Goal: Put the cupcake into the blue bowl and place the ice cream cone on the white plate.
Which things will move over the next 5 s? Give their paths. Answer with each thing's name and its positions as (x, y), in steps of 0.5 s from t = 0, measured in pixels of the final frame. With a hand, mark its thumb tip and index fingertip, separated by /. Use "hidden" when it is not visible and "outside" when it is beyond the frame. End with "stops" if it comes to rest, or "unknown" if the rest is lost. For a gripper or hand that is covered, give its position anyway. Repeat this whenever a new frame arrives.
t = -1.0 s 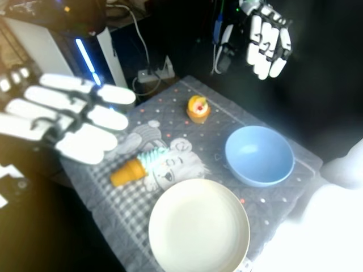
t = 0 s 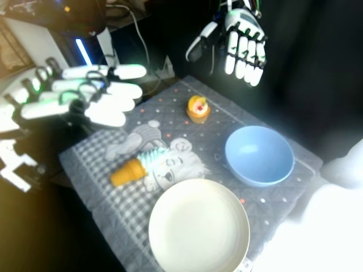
cupcake with fruit topping: (199, 109) (199, 109) (199, 109) (199, 109) (199, 109) (199, 109) (199, 109) (199, 109) (198, 108) (197, 104) (203, 90)
ice cream cone: (139, 167) (139, 167) (139, 167) (139, 167) (139, 167) (139, 167) (139, 167) (139, 167) (139, 166) (139, 166) (138, 152)
left robot hand: (91, 129)/(145, 71) (91, 128)/(138, 91) (95, 130)/(142, 123) (101, 136)/(140, 147) (108, 141)/(142, 163) (118, 143)/(150, 165) (126, 146)/(159, 168) (133, 146)/(167, 168) (135, 150)/(165, 170) (135, 156)/(157, 170) (131, 147)/(152, 156)
right robot hand: (189, 60)/(229, 73) (181, 57)/(210, 80) (176, 68)/(198, 94) (177, 72)/(200, 102) (177, 76)/(200, 108) (175, 80)/(196, 113) (173, 86)/(191, 121) (172, 92)/(189, 127) (175, 95)/(189, 124) (180, 99)/(188, 114) (186, 89)/(192, 99)

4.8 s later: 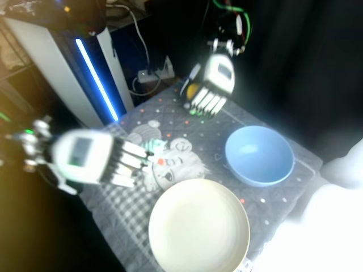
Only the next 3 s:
cupcake with fruit topping: (197, 98) (211, 77) (241, 80) (270, 116) (274, 141) (267, 153) (260, 165)
ice cream cone: (136, 158) (142, 144) (173, 162) (205, 195) (212, 209) (210, 212) (207, 215)
left robot hand: (130, 152)/(150, 161) (131, 139)/(155, 149) (160, 157)/(189, 166) (194, 187)/(226, 200) (204, 194)/(237, 211) (204, 189)/(239, 207) (204, 184)/(240, 204)
right robot hand: (182, 95)/(188, 107) (192, 79)/(199, 86) (217, 86)/(231, 92) (243, 122)/(262, 134) (249, 140)/(271, 159) (245, 140)/(270, 164) (241, 141)/(269, 169)

